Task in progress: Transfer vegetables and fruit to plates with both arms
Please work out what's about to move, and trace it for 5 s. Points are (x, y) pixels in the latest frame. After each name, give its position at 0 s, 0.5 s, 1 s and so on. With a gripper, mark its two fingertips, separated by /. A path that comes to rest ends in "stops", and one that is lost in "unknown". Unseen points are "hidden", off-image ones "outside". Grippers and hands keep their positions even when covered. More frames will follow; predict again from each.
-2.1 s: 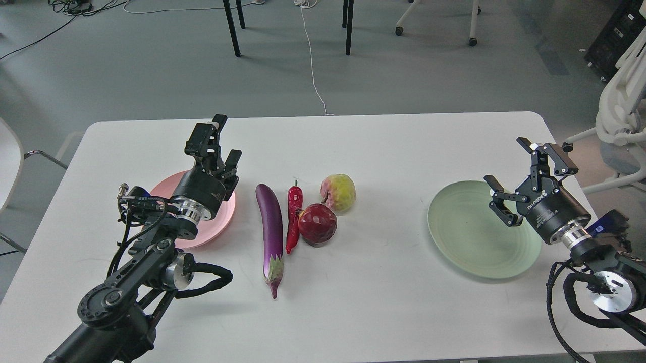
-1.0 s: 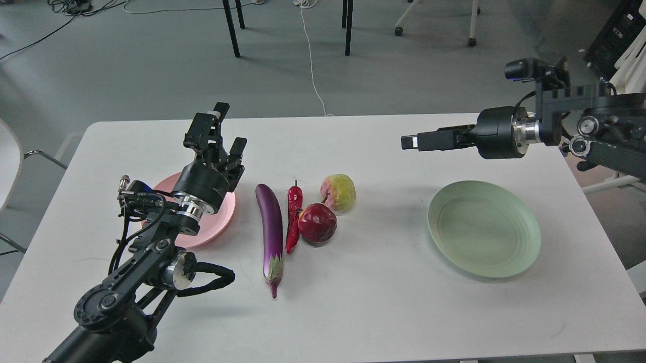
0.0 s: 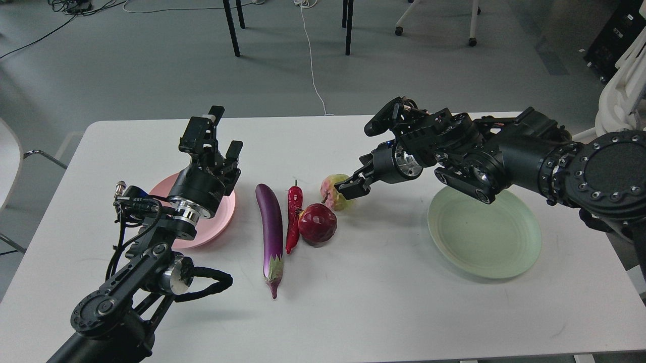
yellow-pink peach: (338, 193) (338, 193) (338, 193) (337, 191) (351, 176) (421, 162) (495, 194) (494, 201) (501, 202) stops
robot's right gripper: (338, 189)/(361, 165) (337, 189)/(360, 166) (332, 197)/(356, 175) (333, 199)/(349, 185) (319, 187)/(333, 174) (436, 161)/(450, 147) (497, 205)/(513, 191) (484, 203)/(510, 180) (367, 164)/(390, 139) (309, 214)/(329, 184) (310, 229)/(329, 200)

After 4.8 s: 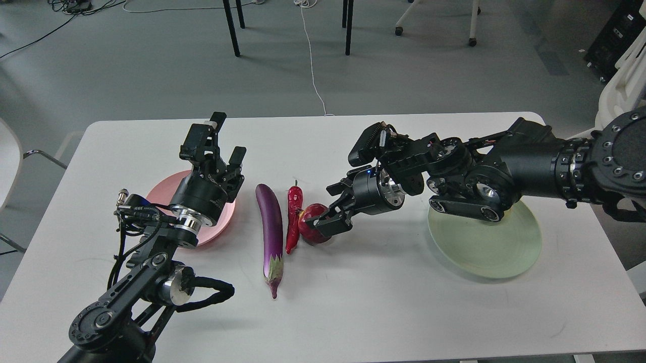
dark red pomegranate: (317, 224) (317, 224) (317, 224) (317, 224) (317, 224) (311, 219) (345, 200) (437, 199) (485, 232) (501, 246) (506, 250)
robot's left gripper: (225, 115)/(246, 147) (225, 116)/(246, 147) (224, 117)/(245, 149) (223, 117)/(244, 149) (223, 117)/(244, 149) (223, 118)/(244, 150) (224, 119)/(245, 150) (227, 118)/(249, 150) (228, 118)/(250, 150) (225, 117)/(246, 149) (274, 132)/(270, 155)
robot's right gripper: (310, 225)/(330, 196) (311, 228)/(330, 200) (313, 226)/(332, 199) (312, 227)/(332, 202) (313, 230)/(328, 211) (314, 227)/(325, 214) (333, 196)/(344, 182) (463, 211)/(473, 195) (483, 246)/(501, 216) (460, 177)/(487, 157) (487, 62)/(476, 103)

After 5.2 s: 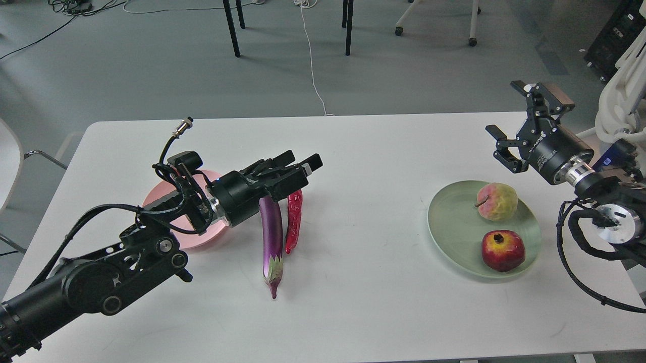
dark red pomegranate: (503, 250) (479, 251) (496, 253) (484, 251) stops
red chili pepper: (294, 216) (294, 216) (294, 216) (294, 216) (294, 216) (298, 205) (288, 160) (200, 187) (182, 209) stops
robot's left gripper: (320, 162)/(296, 161) (314, 197)/(290, 173) (316, 207)/(292, 183) (316, 211)/(291, 189) (307, 218)/(285, 198) (304, 210)/(301, 207) (293, 158)/(289, 157) (209, 185)/(201, 186) (208, 192)/(175, 192) (276, 206)/(241, 202) (293, 227)/(258, 223)
robot's right gripper: (514, 82)/(490, 123) (528, 101)/(500, 139) (527, 105)/(501, 143) (526, 111)/(500, 149) (525, 111)/(500, 149) (525, 114)/(500, 152) stops

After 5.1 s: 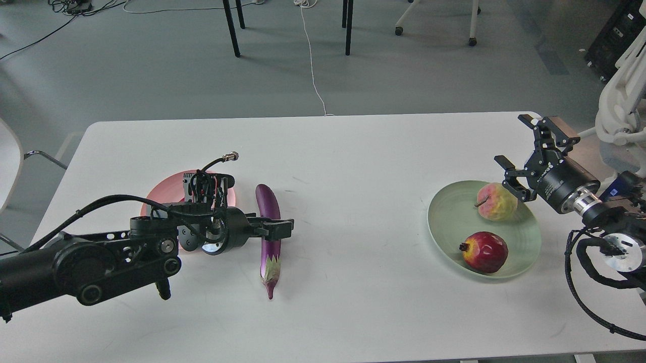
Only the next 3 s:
purple eggplant: (271, 239) (269, 226) (268, 208) (215, 200) (197, 215) stops
robot's left gripper: (290, 228)/(256, 224) (281, 234)/(268, 233) (275, 204)/(271, 203) (214, 210)/(206, 206) (215, 216)/(183, 200) (273, 118)/(249, 129) (221, 82)/(238, 118)
robot's right gripper: (521, 117)/(498, 154) (522, 117)/(499, 155) (518, 121)/(495, 158) (513, 122)/(490, 159) (512, 122)/(490, 159) (521, 102)/(496, 140) (485, 81)/(459, 120)

